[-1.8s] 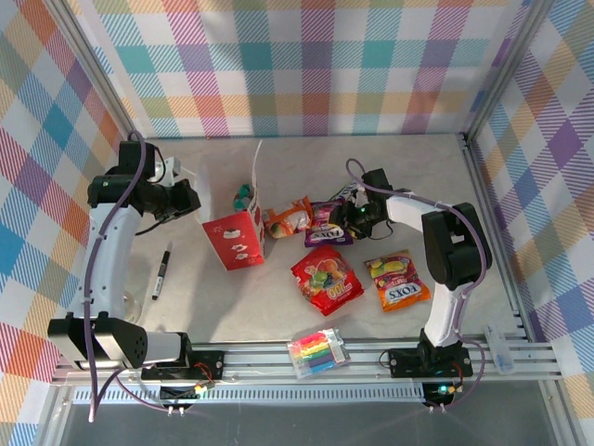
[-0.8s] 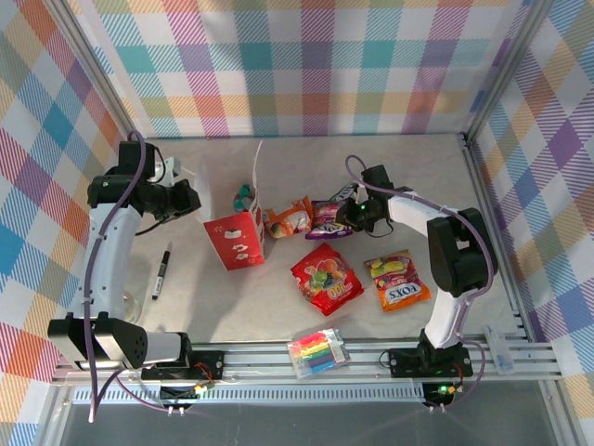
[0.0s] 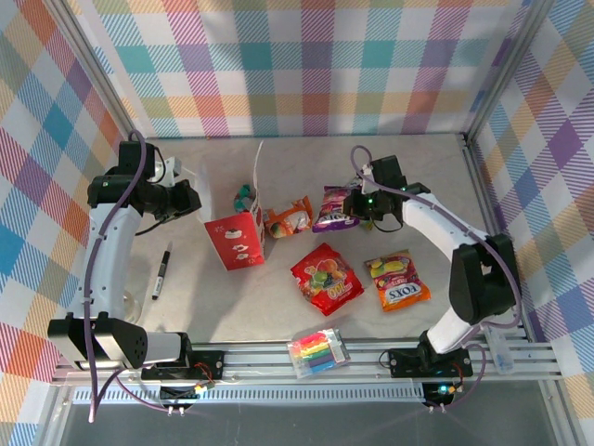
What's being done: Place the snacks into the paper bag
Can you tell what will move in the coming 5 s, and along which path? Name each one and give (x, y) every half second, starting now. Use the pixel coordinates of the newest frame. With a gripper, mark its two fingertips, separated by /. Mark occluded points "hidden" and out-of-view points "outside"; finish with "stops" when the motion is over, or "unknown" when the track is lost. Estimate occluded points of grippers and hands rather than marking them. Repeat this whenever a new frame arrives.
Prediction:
purple Fox's candy packet: (337, 209) (328, 184) (319, 160) (310, 135) (260, 135) (237, 138) (222, 143) (207, 148) (213, 162) (218, 175) (222, 182)
robot's right gripper: (343, 210)/(345, 210) (347, 194)/(348, 194) (340, 165)/(341, 165) (322, 144)/(323, 143) (275, 141)/(276, 140) (237, 145)/(238, 144) (222, 140)/(223, 139) (219, 153)/(220, 153) (227, 166)/(228, 165) (230, 177)/(231, 177) (234, 181)/(234, 181)

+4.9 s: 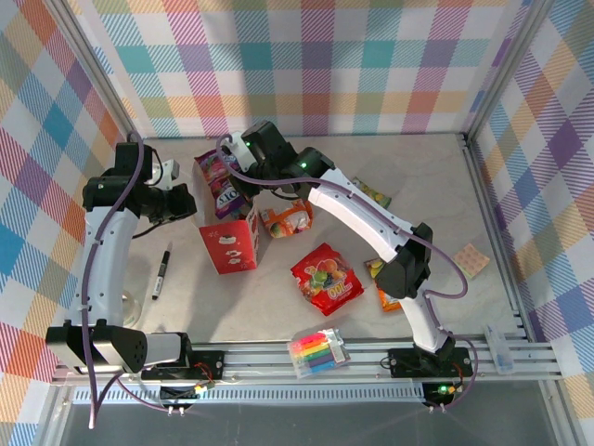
purple Fox's candy packet: (222, 182) (219, 183) (216, 198) (219, 219) (225, 217) stops
robot's right gripper: (233, 181)/(234, 180) (230, 183)/(231, 182) (226, 186)/(231, 182) (226, 187)/(234, 180) (270, 187)/(286, 173) (318, 202)/(349, 186) (359, 207)/(392, 208) (367, 208)/(392, 223) (356, 212)/(375, 229) (353, 208)/(372, 225) (354, 207)/(371, 223)

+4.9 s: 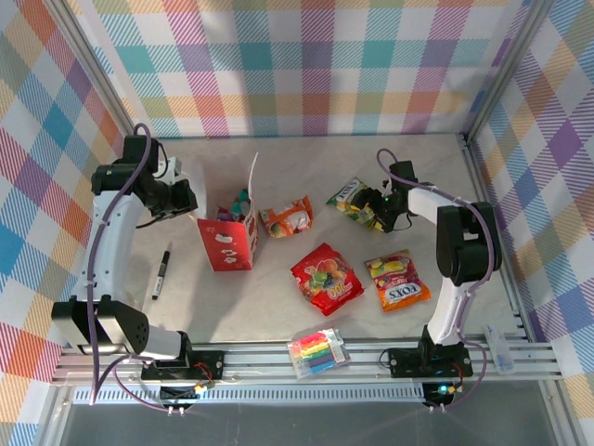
green Fox's candy packet: (358, 203) (359, 203) (360, 201) (360, 202) (362, 203) (373, 211) (369, 188) (351, 161) (345, 118) (309, 95) (255, 122)
robot's right gripper: (354, 207)/(372, 223) (359, 211)/(370, 222) (366, 214)/(369, 217) (369, 216)/(371, 217) (372, 212)/(373, 213) (377, 210)/(378, 210) (373, 188)/(374, 188) (354, 163)/(355, 163) (345, 124)/(347, 124) (311, 101)/(312, 101) (259, 127)/(260, 126)

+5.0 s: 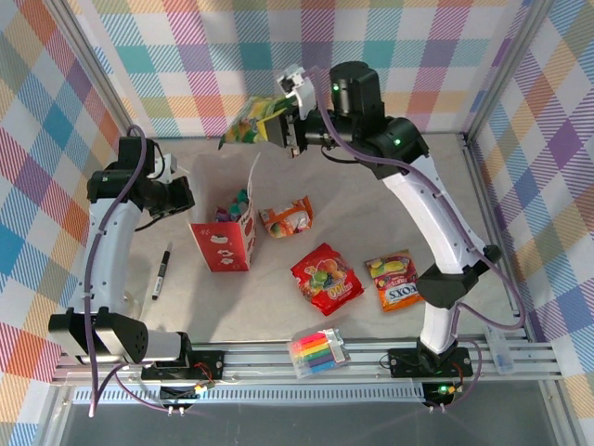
green Fox's candy packet: (255, 122) (234, 151) (227, 169) (229, 187) (227, 195) (228, 204) (231, 214) stops
robot's right gripper: (260, 126)/(260, 126) (238, 156)/(239, 155) (231, 172)/(231, 171) (231, 188)/(232, 187) (228, 197)/(229, 196) (225, 206)/(228, 200) (223, 209)/(231, 196) (248, 204)/(258, 187) (285, 216)/(302, 198) (303, 206)/(322, 195) (301, 213)/(318, 208)

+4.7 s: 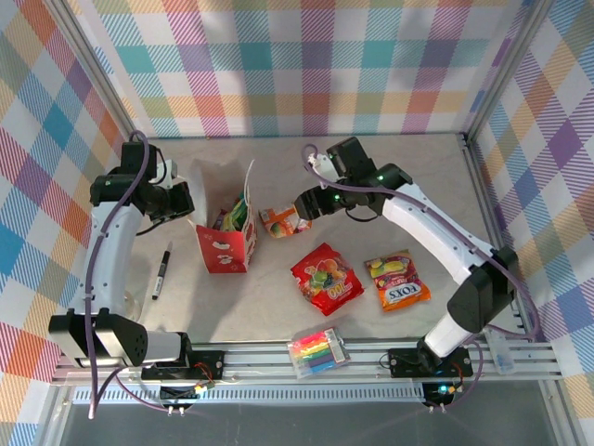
small orange Fox's candy packet: (287, 218) (287, 218) (287, 218) (287, 218) (290, 212) (295, 200) (301, 189) (297, 164) (278, 148) (251, 139) (223, 131)
robot's right gripper: (299, 208)/(317, 200) (302, 217)/(321, 214) (299, 219)/(318, 220) (295, 223)/(313, 227) (293, 216)/(303, 219) (301, 214)/(302, 214) (313, 188)/(314, 188) (319, 160)/(320, 160) (300, 135)/(301, 134) (285, 121)/(286, 121) (249, 120)/(250, 119)

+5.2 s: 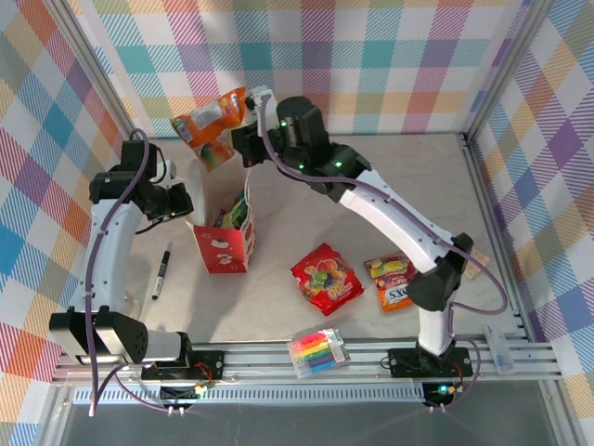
red paper bag: (222, 216) (222, 216) (222, 216) (222, 216) (222, 215) (222, 214) (225, 210) (228, 207) (248, 201) (267, 196) (278, 192)
green Fox's candy packet: (235, 214) (235, 214) (235, 214) (235, 214) (236, 214) (236, 213) (241, 210) (246, 206) (266, 200) (286, 194) (298, 190)
small orange Fox's candy packet: (213, 127) (203, 145) (208, 160) (213, 178) (220, 199) (221, 198) (223, 196) (226, 193) (244, 188) (262, 183) (273, 180)
robot's left gripper: (184, 210)/(187, 209) (183, 210)/(187, 209) (183, 211)/(188, 209) (184, 211)/(188, 209) (182, 210)/(188, 208) (178, 199)/(185, 196) (178, 182)/(185, 180) (195, 166)/(196, 166) (231, 147)/(231, 147) (237, 165)/(238, 165) (228, 164)/(243, 159)
robot's right gripper: (231, 133)/(231, 132) (218, 149)/(218, 149) (228, 158)/(228, 157) (227, 171)/(228, 170) (219, 173)/(235, 161) (240, 159)/(260, 145) (239, 180)/(253, 171) (252, 166)/(253, 166) (291, 131)/(292, 131) (313, 159)/(313, 159) (313, 160)/(326, 157)

